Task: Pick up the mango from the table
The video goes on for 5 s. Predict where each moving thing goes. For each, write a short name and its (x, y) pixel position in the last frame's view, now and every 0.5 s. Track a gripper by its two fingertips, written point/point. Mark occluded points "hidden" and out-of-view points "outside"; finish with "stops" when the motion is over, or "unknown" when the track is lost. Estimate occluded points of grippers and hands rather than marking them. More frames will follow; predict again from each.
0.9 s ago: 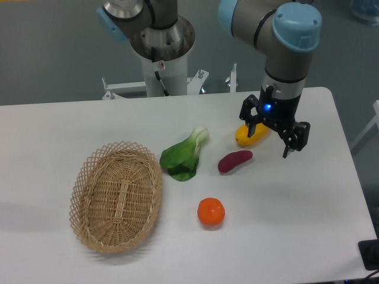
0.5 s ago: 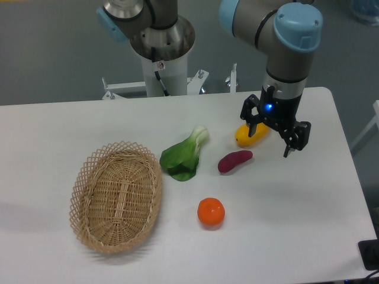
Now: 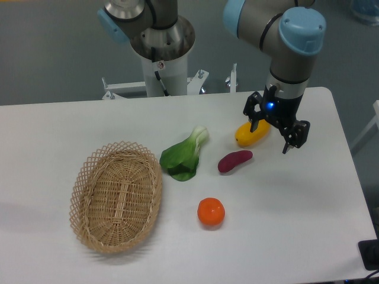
yellow mango: (253, 131) (253, 131) (253, 131) (253, 131) (253, 131) (253, 131) (251, 132) (251, 133) (256, 137) (250, 144) (223, 152)
gripper: (284, 150)/(254, 130) (272, 142)/(248, 121) (274, 134)/(253, 113) (274, 131)/(254, 111) (268, 135)/(249, 115) (263, 138)/(243, 119) (260, 140)/(240, 121) (257, 138)/(247, 128) (266, 141)/(254, 131) (258, 149)/(243, 140) (228, 158)/(213, 150)

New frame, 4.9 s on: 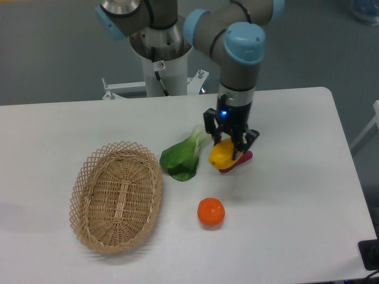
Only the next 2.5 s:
yellow mango: (225, 152) (204, 150) (200, 150) (207, 153) (210, 155) (210, 156)
gripper: (233, 158)/(218, 149) (203, 153)/(188, 143) (207, 152)/(191, 143) (217, 158)/(201, 149) stops

